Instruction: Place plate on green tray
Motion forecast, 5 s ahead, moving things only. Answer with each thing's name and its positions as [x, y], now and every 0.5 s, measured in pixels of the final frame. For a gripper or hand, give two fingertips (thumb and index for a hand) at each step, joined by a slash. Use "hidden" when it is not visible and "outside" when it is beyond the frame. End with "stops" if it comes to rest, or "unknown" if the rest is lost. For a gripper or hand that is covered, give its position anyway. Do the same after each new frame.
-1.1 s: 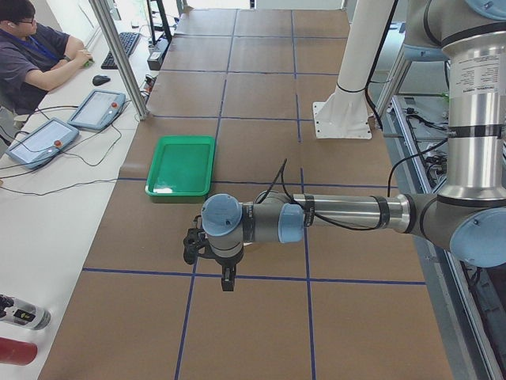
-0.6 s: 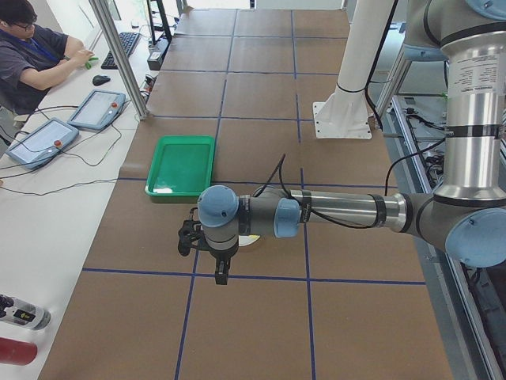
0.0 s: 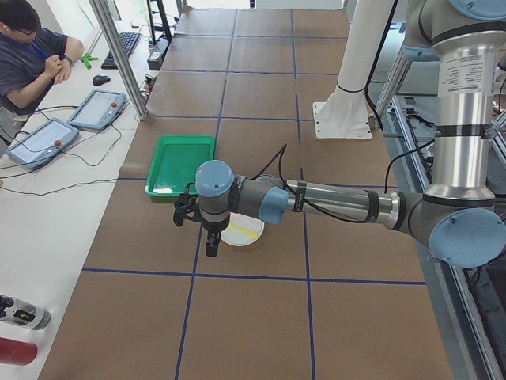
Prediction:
white plate with yellow utensil: [242, 225] [242, 225] [242, 225] [242, 225] [242, 225] [242, 225] [242, 224] [241, 218] [241, 209] [235, 197] [200, 172]
black robot gripper: [211, 256]/[212, 252] [214, 258]/[215, 253] [217, 260]/[219, 255] [220, 261]/[222, 256] [223, 259]/[225, 254] [224, 256]/[226, 252] [225, 253]/[227, 250] [225, 245]/[227, 242] [225, 235]/[226, 232] [220, 222]/[221, 219] [187, 190]/[188, 188]

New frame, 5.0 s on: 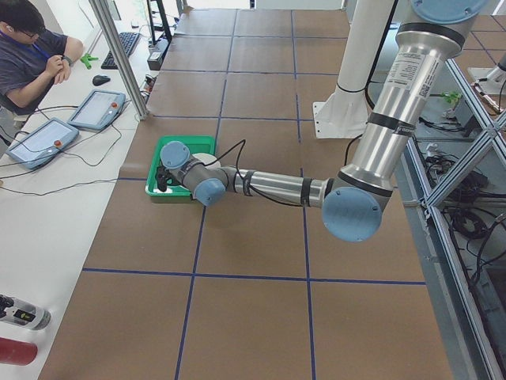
white plate with yellow utensil: [200, 172] [189, 166] [182, 162] stops
black robot gripper: [187, 190]/[188, 188] [182, 181]/[184, 178] [178, 174]/[180, 171] [176, 172]/[178, 168] [176, 171]/[179, 167] [185, 176]/[188, 171] [196, 199]/[198, 194] [208, 237]/[209, 232] [220, 275]/[221, 270] [227, 290]/[228, 285] [229, 293]/[230, 288]
human hand on the left: [61, 58]/[64, 64] [65, 58]/[68, 64] [67, 59]/[71, 64] [65, 60]/[70, 66] [59, 57]/[63, 63] [44, 44]/[42, 50] outside outside outside outside outside
human hand on the right: [58, 74]/[55, 82] [58, 74]/[55, 82] [59, 74]/[56, 82] [60, 73]/[57, 82] [56, 68]/[55, 77] [42, 49]/[45, 59] [34, 39]/[36, 45] [31, 35]/[29, 35] [27, 31]/[21, 26] [31, 27]/[21, 18] [36, 22]/[26, 13]

